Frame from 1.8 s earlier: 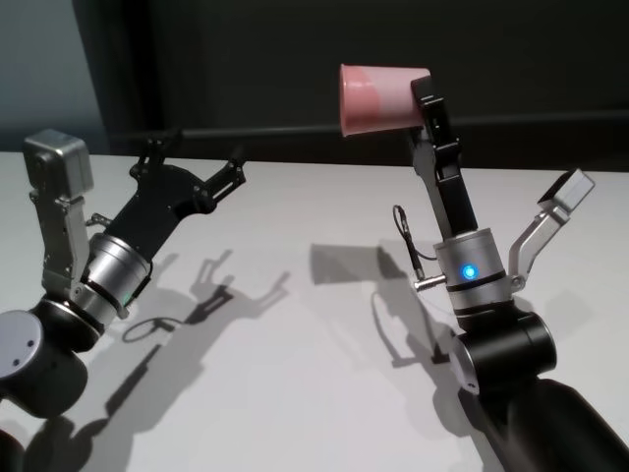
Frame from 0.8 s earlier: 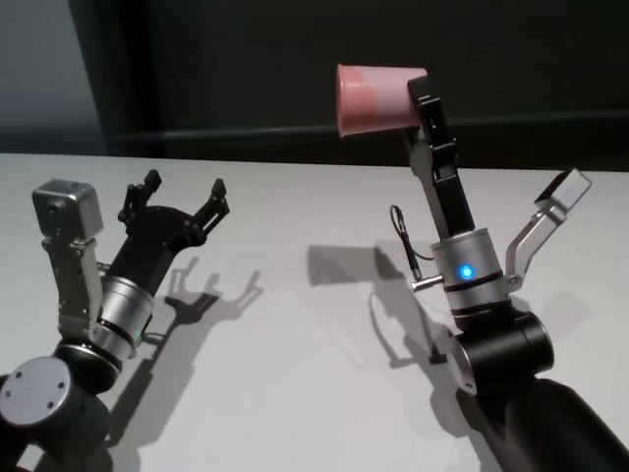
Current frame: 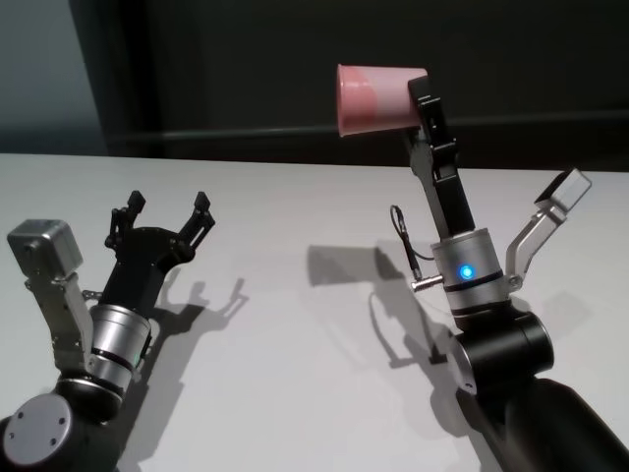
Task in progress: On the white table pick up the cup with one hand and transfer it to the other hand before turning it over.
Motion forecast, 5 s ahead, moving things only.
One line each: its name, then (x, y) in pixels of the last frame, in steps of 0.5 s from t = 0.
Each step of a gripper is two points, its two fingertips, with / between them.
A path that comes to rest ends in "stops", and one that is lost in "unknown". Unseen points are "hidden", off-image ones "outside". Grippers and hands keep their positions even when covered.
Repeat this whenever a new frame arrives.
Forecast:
pink plastic cup: (380, 99) (383, 100) (383, 100) (382, 111) (375, 124) (346, 145) (318, 162) (308, 174) (312, 218) (321, 253) (318, 264)
robot's right gripper: (412, 77)/(401, 96) (412, 77)/(401, 96) (418, 70)/(409, 89) (418, 66)/(423, 83) (381, 98)/(406, 104) (337, 123)/(372, 118) (303, 139)/(341, 126) (292, 158)/(329, 143) (297, 204)/(332, 188) (303, 236)/(337, 218) (298, 244)/(336, 224)

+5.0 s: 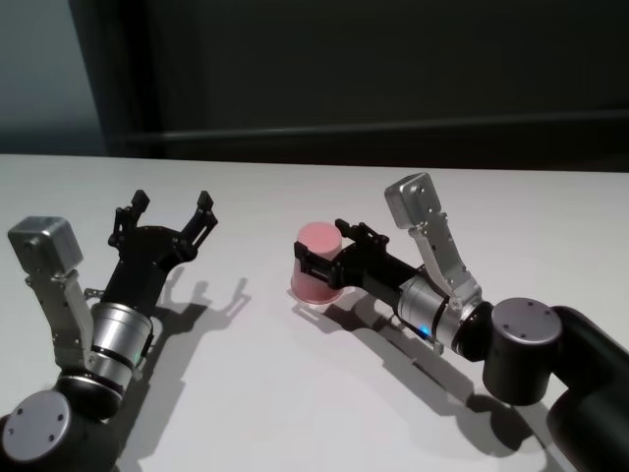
robot's right gripper: (298, 244)/(336, 224) (291, 231)/(336, 209) (306, 191)/(356, 169) (361, 178)/(415, 159) (417, 186)/(474, 170) (430, 194)/(488, 181) (430, 201)/(487, 190) (432, 209)/(490, 199) stops

